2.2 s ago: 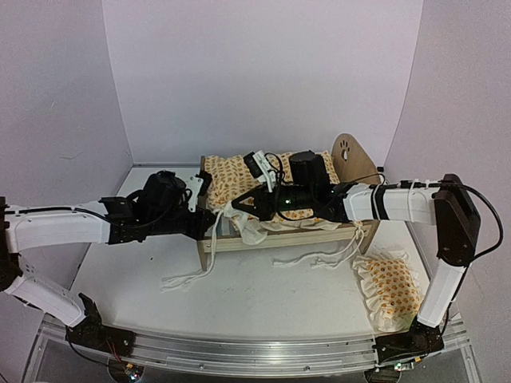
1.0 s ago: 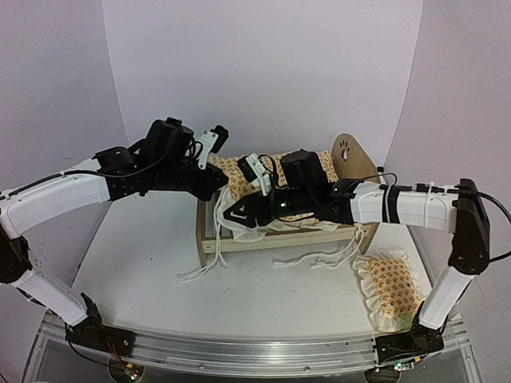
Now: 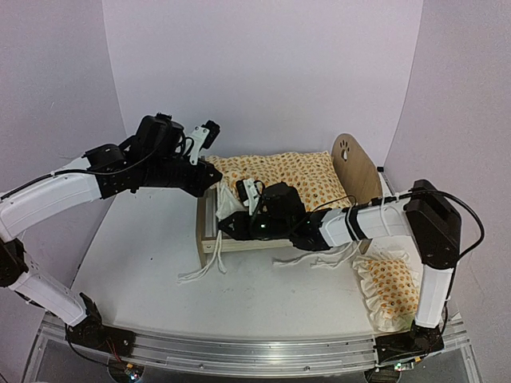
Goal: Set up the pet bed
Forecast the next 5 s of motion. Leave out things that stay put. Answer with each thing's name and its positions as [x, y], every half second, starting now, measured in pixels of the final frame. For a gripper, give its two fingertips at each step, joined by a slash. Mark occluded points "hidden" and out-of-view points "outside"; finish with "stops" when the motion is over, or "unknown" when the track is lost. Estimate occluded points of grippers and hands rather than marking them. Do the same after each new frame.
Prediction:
robot's left gripper: [219, 177]/[220, 177] [193, 205]/[208, 208] [173, 226]/[189, 227] [186, 235]/[199, 234] [195, 194]/[196, 195] [214, 149]/[215, 149] [223, 137]/[224, 138] [221, 134]/[222, 135] [214, 147]/[215, 147] [214, 185]/[215, 186] [198, 195]/[214, 202]
robot's right gripper: [219, 227]/[223, 227] [223, 224]/[223, 224] [223, 220]/[223, 220] [223, 219]/[223, 219] [225, 217]/[226, 217] [226, 216]/[226, 216] [228, 209]/[228, 209] [228, 206]/[228, 206] [227, 210]/[227, 210] [227, 215]/[227, 215] [227, 222]/[227, 222]

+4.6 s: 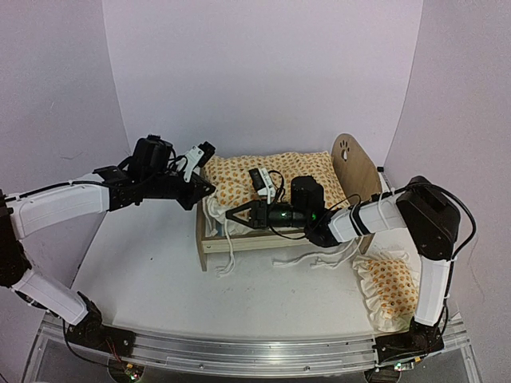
robot's left gripper: [213, 188]/[214, 189] [195, 196]/[213, 202] [186, 220]/[203, 221] [212, 223]/[218, 223] [222, 203]/[230, 202] [175, 229]/[192, 226] [204, 285]/[225, 285] [212, 286]/[223, 287] [195, 288]/[196, 288] [193, 285]/[194, 285] [197, 276]/[197, 276]
robot's right gripper: [227, 216]/[227, 216] [227, 223]/[227, 223] [233, 221]/[233, 221] [233, 219]/[233, 219] [233, 219]/[233, 219] [227, 215]/[228, 215] [232, 228]/[238, 226] [244, 239]/[255, 233] [226, 281]/[233, 268] [231, 279]/[242, 265] [239, 281]/[239, 281]

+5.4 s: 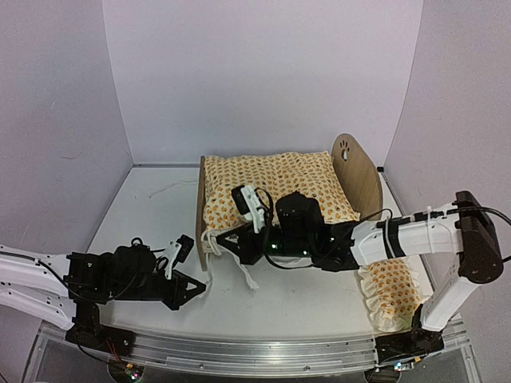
robot's left gripper: [203, 287]/[204, 287] [207, 286]/[207, 286] [207, 284]/[207, 285] [196, 274]/[197, 275] [192, 275]/[192, 276] [208, 294]/[211, 297] [197, 267]/[210, 263] [206, 260]/[212, 256] [205, 260]/[211, 254] [209, 253]/[215, 246] [213, 252]/[214, 251]
robot's right gripper: [218, 241]/[219, 241] [180, 233]/[180, 233] [199, 272]/[211, 268] [219, 299]/[232, 285] [223, 304]/[225, 300] [234, 251]/[234, 250] [236, 272]/[236, 272] [238, 279]/[239, 279] [236, 280]/[237, 279] [238, 284]/[238, 284] [241, 278]/[241, 277]

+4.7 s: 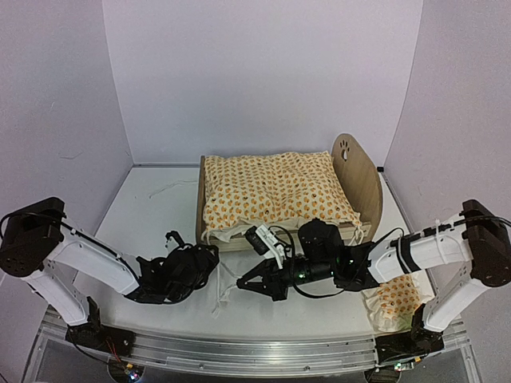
robot's left gripper: [210, 256]/[215, 248] [210, 248]/[211, 248] [212, 246]/[212, 245] [213, 245]/[215, 245] [191, 232]/[209, 229] [185, 252]/[193, 248] [193, 248]/[199, 245] [195, 231]/[196, 231] [184, 226]/[185, 226] [167, 191]/[167, 191] [154, 121]/[155, 121]
robot's right gripper: [238, 284]/[238, 284] [242, 263]/[242, 263] [215, 243]/[215, 243] [202, 240]/[202, 240] [198, 240]/[198, 240] [195, 237]/[195, 237] [196, 239]/[196, 238] [197, 243]/[199, 242] [193, 276]/[208, 266] [214, 269]/[215, 268] [216, 269]/[217, 269]

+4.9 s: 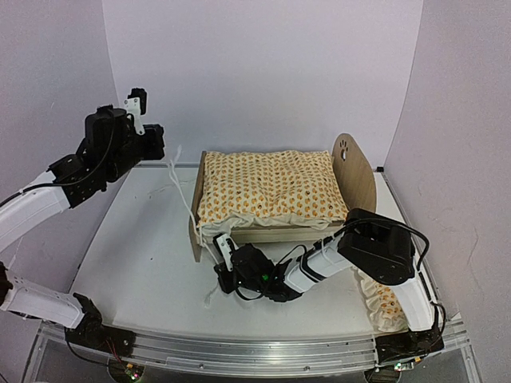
robot's left gripper: [160, 130]/[161, 130] [135, 135]/[145, 133] [159, 226]/[169, 205] [188, 230]/[190, 213] [178, 223]/[178, 223] [142, 205]/[142, 204] [133, 167]/[134, 165] [153, 217]/[168, 201] [175, 195]/[190, 182] [204, 187]/[215, 181] [244, 189]/[252, 188]
robot's right gripper: [216, 269]/[217, 269] [214, 271]/[215, 270] [212, 275]/[213, 275] [212, 277]/[212, 277] [212, 278]/[212, 277] [216, 274]/[217, 274] [222, 264]/[224, 263] [259, 250]/[281, 236] [391, 208]/[418, 220] [344, 155]/[365, 157] [289, 193]/[296, 194]

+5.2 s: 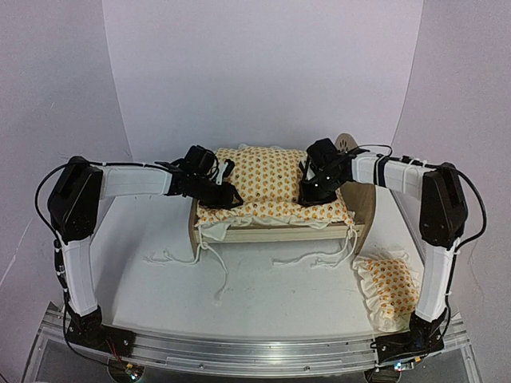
robot's left gripper: [232, 204]/[241, 204] [202, 177]/[223, 180] [211, 223]/[235, 239] [215, 223]/[220, 228] [197, 211]/[197, 211] [190, 220]/[191, 220] [188, 218]/[189, 219] [191, 207]/[192, 207] stops
robot's right gripper: [301, 203]/[310, 202] [299, 192]/[321, 182] [304, 231]/[317, 219] [310, 225]/[312, 222] [316, 217]/[316, 217] [335, 208]/[335, 208] [337, 206]/[337, 206] [334, 193]/[335, 193] [330, 205]/[344, 202] [264, 239]/[277, 217] [257, 231]/[266, 215]

